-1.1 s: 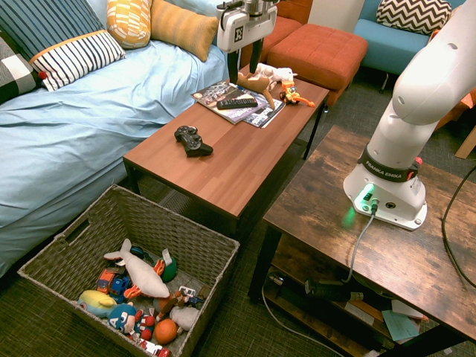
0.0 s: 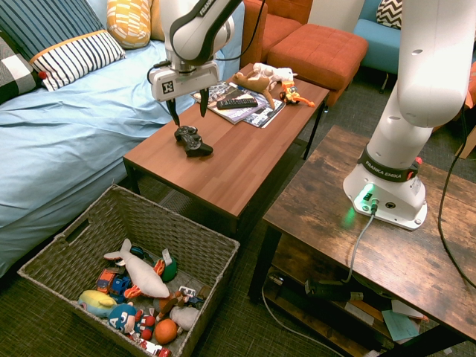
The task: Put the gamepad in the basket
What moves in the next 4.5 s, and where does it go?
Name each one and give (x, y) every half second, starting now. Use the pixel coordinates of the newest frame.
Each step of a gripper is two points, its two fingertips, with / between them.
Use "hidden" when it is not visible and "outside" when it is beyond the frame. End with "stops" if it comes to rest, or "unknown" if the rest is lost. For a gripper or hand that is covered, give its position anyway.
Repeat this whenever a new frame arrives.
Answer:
black gamepad: (193, 141) (193, 141) (193, 141) (185, 136) (172, 127) (152, 142) (132, 185) (133, 225) (130, 251) (134, 274)
robot gripper: (178, 126)/(203, 117) (177, 139)/(200, 131) (177, 147)/(199, 139) (170, 144)/(191, 136) (160, 134)/(178, 125) (141, 150)/(158, 140) (120, 194)/(138, 182) (121, 233)/(138, 221) (118, 259)/(134, 247) (117, 267)/(137, 252)

